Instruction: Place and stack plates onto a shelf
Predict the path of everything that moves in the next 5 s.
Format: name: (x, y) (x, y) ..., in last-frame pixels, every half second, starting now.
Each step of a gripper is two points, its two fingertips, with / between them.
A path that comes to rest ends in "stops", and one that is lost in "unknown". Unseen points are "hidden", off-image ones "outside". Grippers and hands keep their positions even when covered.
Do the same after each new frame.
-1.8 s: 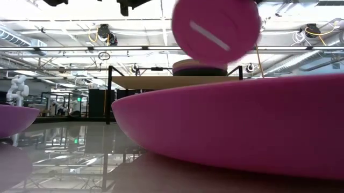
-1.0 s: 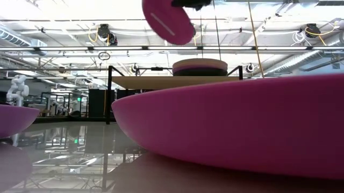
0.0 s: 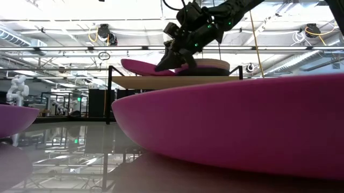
purple plate: (13, 120) (13, 120) (13, 120) (13, 120) (13, 120) (13, 120) (13, 120) (13, 120) (13, 120) (13, 120) (25, 115)
robot's left gripper: outside outside outside (150, 16)/(150, 10) (160, 35)/(156, 26) (146, 46)/(139, 35) (130, 48)/(119, 38) (110, 90)/(94, 82) (70, 104)/(47, 96) (36, 114)/(7, 107) (24, 130)/(3, 127)
robot's right gripper: (159, 69)/(159, 69) (161, 69)/(160, 68) (169, 28)/(167, 27) (230, 0)/(223, 3) (251, 1)/(244, 5) outside/(244, 5) outside/(244, 3) outside/(244, 3) (252, 1)/(244, 6) stops

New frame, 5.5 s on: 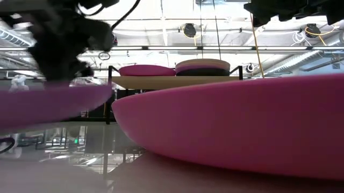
purple plate: (46, 106) (137, 33) (157, 14) (157, 30) (156, 45) (153, 53) (150, 59) (147, 65) stops
robot's left gripper: (60, 101)/(59, 101) (122, 49)/(122, 49) (139, 28)/(139, 28) (148, 44)/(148, 44) (141, 53)/(141, 53) (131, 62)/(131, 62) (129, 73)/(131, 71) (131, 57)/(134, 55) (132, 13)/(134, 9) (136, 17)/(137, 12) (141, 33)/(143, 29)
robot's right gripper: (252, 3)/(244, 8) (251, 2)/(244, 7) (251, 1)/(244, 6) (252, 2)/(244, 7) (250, 4)/(243, 8) (250, 3)/(243, 7) (250, 4)/(243, 9) (250, 6)/(243, 10) (251, 12)/(244, 16) stops

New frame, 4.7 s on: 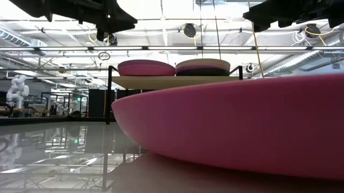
robot's left gripper: (136, 26)/(137, 22) (145, 38)/(147, 35) (145, 37)/(148, 33) (146, 36)/(148, 32) (146, 36)/(148, 32) (146, 37)/(148, 34) (146, 37)/(148, 33) (146, 37)/(148, 33) (145, 39)/(147, 35) (145, 39)/(148, 35) (146, 36)/(148, 32)
robot's right gripper: (250, 12)/(243, 16) (250, 12)/(243, 16) (252, 22)/(245, 27) (262, 47)/(255, 51) (273, 54)/(265, 57) (310, 74)/(297, 78) outside outside outside (341, 101)/(341, 101) (255, 38)/(255, 38)

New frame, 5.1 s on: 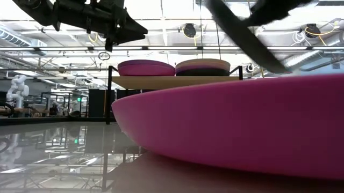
dark green plate: (245, 36) (190, 18) (168, 17) (154, 27) (152, 46) (148, 62) stops
robot's left gripper: (146, 36)/(148, 32) (145, 26)/(147, 22) (137, 7)/(138, 3) (132, 2)/outside (132, 2)/outside (132, 3)/outside (135, 17)/(136, 13) (159, 24)/(157, 17) (194, 70)/(194, 62) (188, 103)/(190, 97) (179, 128)/(181, 124)
robot's right gripper: (243, 29)/(243, 29) (210, 16)/(210, 16) (185, 25)/(185, 25) (176, 32)/(176, 32) (170, 51)/(170, 51) (169, 52)/(171, 54) (186, 13)/(185, 18) (232, 8)/(228, 14) (249, 7)/(243, 14) stops

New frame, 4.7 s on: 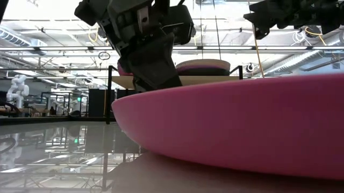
pink plate: (242, 125) (238, 124) (215, 103) (189, 25) (171, 36) (153, 47) (148, 55) (146, 59) stops
robot's left gripper: (182, 108)/(184, 103) (181, 127)/(183, 125) (190, 85)/(190, 85) (169, 28)/(169, 28) (153, 24)/(153, 24) (135, 43)/(136, 43) (131, 54)/(132, 54) (130, 56)/(133, 54) (127, 39)/(131, 37) (117, 11)/(119, 7) (107, 29)/(107, 24)
robot's right gripper: (249, 9)/(243, 16) (249, 9)/(243, 16) (248, 11)/(243, 18) (248, 12)/(242, 18) (248, 12)/(243, 19) (248, 14)/(242, 20) (247, 16)/(242, 22) (246, 17)/(241, 23) (248, 15)/(242, 21) (268, 4)/(262, 10) (270, 14)/(263, 20)

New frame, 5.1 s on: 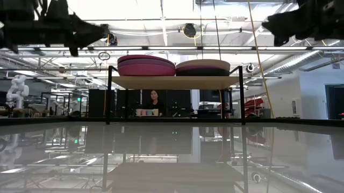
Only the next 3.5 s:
robot's left gripper: (105, 34)/(106, 28) (104, 46)/(103, 41) (104, 58)/(103, 54) (101, 74)/(100, 71) (97, 85)/(96, 83) (95, 89)/(95, 87) stops
robot's right gripper: (267, 18)/(261, 24) (263, 40)/(258, 44) (261, 57)/(257, 60) (263, 64)/(258, 66) (265, 72)/(260, 75) stops

